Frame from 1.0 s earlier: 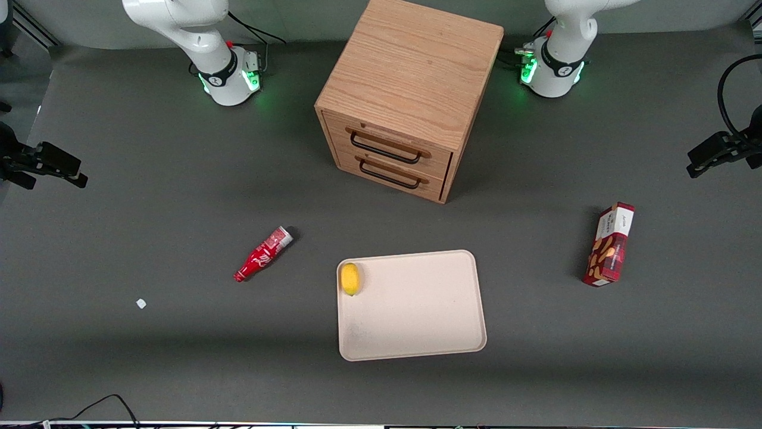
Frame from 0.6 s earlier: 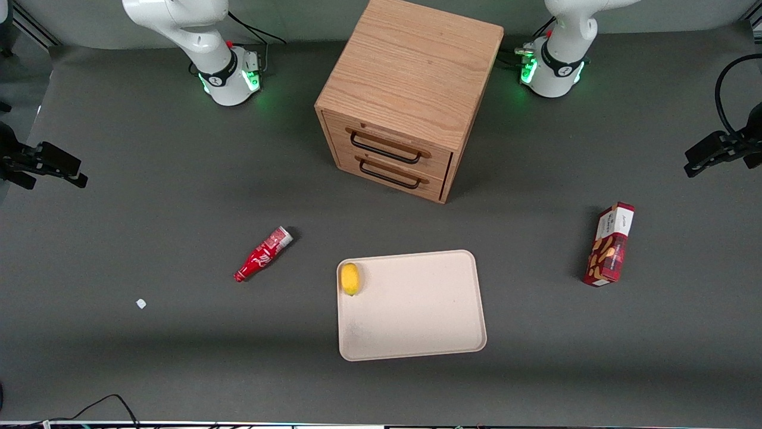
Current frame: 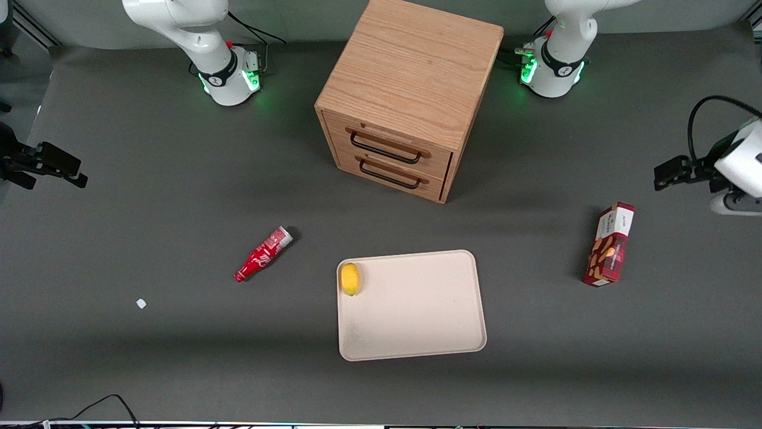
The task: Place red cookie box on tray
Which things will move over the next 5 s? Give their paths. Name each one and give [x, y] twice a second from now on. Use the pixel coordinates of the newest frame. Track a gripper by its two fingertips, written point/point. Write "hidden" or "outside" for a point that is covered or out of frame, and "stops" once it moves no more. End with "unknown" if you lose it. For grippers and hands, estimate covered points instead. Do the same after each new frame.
red cookie box: [608, 244] [608, 244] [608, 244] [608, 244] [611, 244] [619, 241] [627, 239] [577, 257] [497, 284] [473, 292] [470, 294]
gripper: [658, 186]/[709, 188] [632, 216]/[676, 222] [607, 230]/[644, 237] [595, 241]/[630, 250] [594, 242]/[618, 248] [602, 244]/[609, 246] [625, 239]/[633, 241] [575, 260]/[583, 260] [482, 291]/[490, 290] [463, 293]/[470, 292] [463, 295]/[470, 295]

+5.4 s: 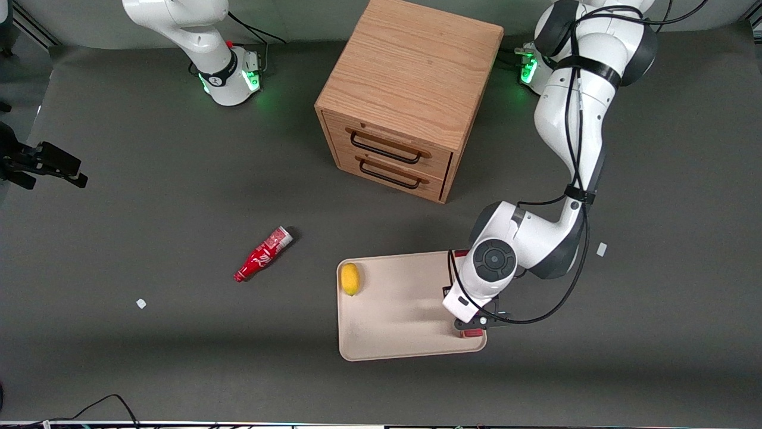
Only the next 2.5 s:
gripper: [463, 297]/[471, 296] [457, 308]/[490, 304] [545, 286]/[585, 277] [632, 222]/[677, 215] [656, 171]/[707, 167] [640, 163]/[690, 163]

